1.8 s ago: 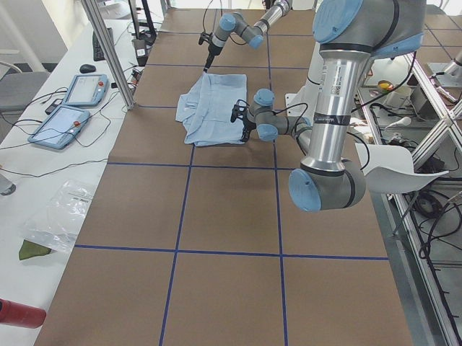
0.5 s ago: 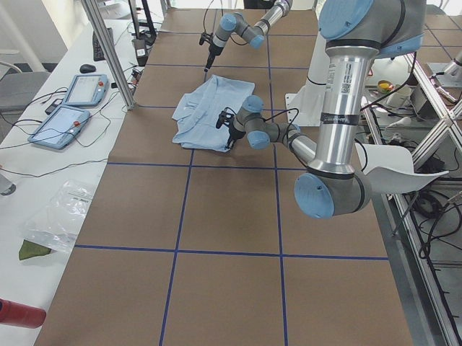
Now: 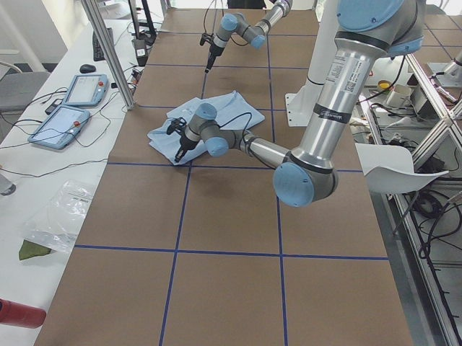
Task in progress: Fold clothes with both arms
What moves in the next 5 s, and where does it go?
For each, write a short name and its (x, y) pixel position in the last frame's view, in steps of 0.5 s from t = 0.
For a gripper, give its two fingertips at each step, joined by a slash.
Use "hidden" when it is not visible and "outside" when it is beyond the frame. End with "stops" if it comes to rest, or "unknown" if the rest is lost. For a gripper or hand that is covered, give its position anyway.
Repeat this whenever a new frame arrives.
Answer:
light blue shirt: (205, 125) (200, 127) (196, 129) (192, 130) stops
robot's left gripper: (164, 162)/(164, 162) (140, 151)/(142, 150) (142, 154)/(152, 144) (149, 155)/(160, 143) (150, 155)/(162, 143) stops
robot's right gripper: (207, 73)/(210, 65) (210, 74)/(213, 67) (213, 82)/(217, 75) (208, 97)/(213, 90) (205, 101)/(208, 96) (202, 103)/(204, 99) (200, 104)/(203, 100) (200, 104)/(202, 100) (200, 102)/(200, 102) (197, 100)/(197, 100) (195, 100)/(197, 99)

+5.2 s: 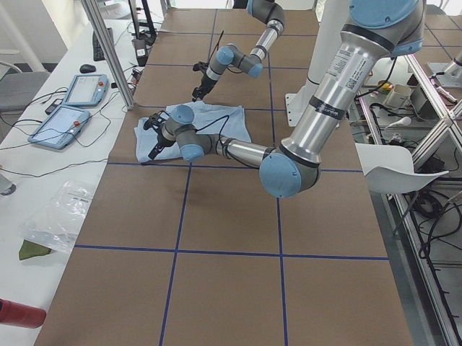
light blue shirt: (192, 130) (192, 130) (192, 130) (195, 127) (200, 121) (205, 115) stops
robot's right gripper: (194, 101)/(199, 99) (195, 103)/(202, 100) (196, 104)/(203, 101) (197, 104)/(201, 102) (205, 97)/(205, 97) (218, 91)/(219, 91) (218, 88)/(218, 88) (214, 86)/(217, 84) (213, 83)/(218, 77) (214, 83)/(215, 76) (228, 92)/(225, 80)

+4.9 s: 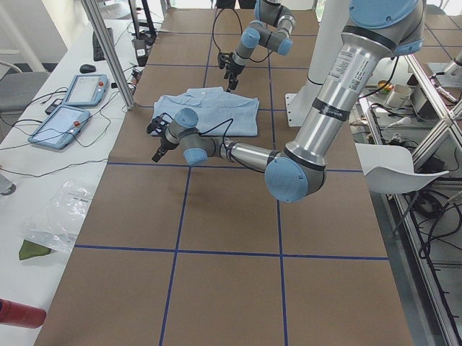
robot's left gripper: (155, 160)/(165, 147) (156, 160)/(166, 148) (156, 161)/(167, 148) (156, 161)/(167, 148) (156, 161)/(167, 148) (156, 161)/(167, 148) (156, 161)/(167, 148) (156, 161)/(167, 148) (158, 159)/(168, 146) (184, 148)/(192, 133) (230, 133)/(232, 117)
robot's right gripper: (226, 91)/(224, 79) (233, 105)/(228, 91) (238, 106)/(233, 94) (242, 105)/(237, 96) (244, 106)/(239, 97) (244, 106)/(240, 98) (239, 95)/(239, 94) (244, 83)/(243, 81) (236, 85)/(231, 74) (229, 79)/(226, 68) (230, 74)/(229, 66)

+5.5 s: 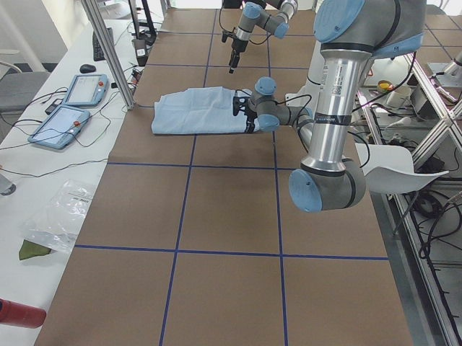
robot's left gripper: (253, 131)/(252, 116) (255, 129)/(253, 119) (254, 132)/(252, 122) (254, 133)/(252, 124) stops
robot's right gripper: (230, 74)/(230, 67) (230, 73)/(230, 67) (230, 74)/(230, 67) (231, 74)/(231, 67) (231, 75)/(231, 68) (239, 81)/(241, 75) (249, 92)/(255, 85) (249, 102)/(257, 94) (252, 104)/(260, 97) stops

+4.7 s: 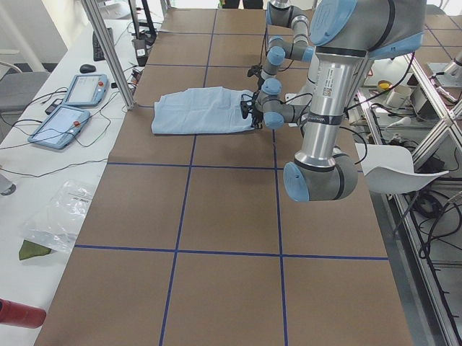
light blue shirt: (206, 111) (206, 111) (206, 111) (206, 111) (206, 111) (206, 111) (207, 111) (207, 110) (207, 110) (210, 109) (222, 107)
robot's left gripper: (252, 126)/(252, 126) (252, 127)/(252, 126) (252, 126)/(252, 126) (252, 127)/(252, 126) (252, 127)/(252, 126) (252, 126)/(252, 126) (252, 126)/(252, 126) (252, 126)/(252, 126) (252, 124)/(252, 124) (256, 108)/(256, 108) (268, 90)/(268, 90)
robot's right gripper: (254, 105)/(259, 100) (253, 105)/(259, 100) (252, 105)/(258, 100) (250, 104)/(254, 101) (249, 104)/(254, 101) (249, 105)/(256, 100) (251, 105)/(255, 102) (252, 103)/(253, 103) (251, 101)/(251, 101) (255, 88)/(255, 87) (264, 75)/(264, 75)

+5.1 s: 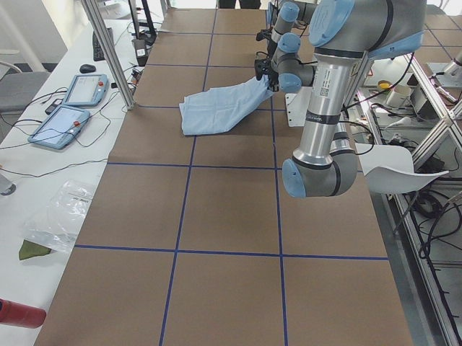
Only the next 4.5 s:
light blue shirt: (224, 107) (222, 108) (219, 109) (212, 111) (207, 112) stops
robot's left gripper: (268, 89)/(268, 89) (256, 91)/(256, 91) (222, 104)/(222, 104) (200, 112)/(200, 112) (192, 118)/(192, 118) (184, 127)/(184, 127) (184, 126)/(185, 120) (195, 123)/(201, 110) (205, 125)/(214, 113) (194, 153)/(209, 141)
robot's right gripper: (265, 74)/(265, 74) (252, 75)/(252, 75) (226, 79)/(226, 79) (206, 87)/(206, 87) (194, 91)/(194, 91) (189, 94)/(189, 94) (184, 96)/(189, 91) (183, 87)/(190, 78) (193, 46)/(194, 38) (208, 11)/(205, 4)

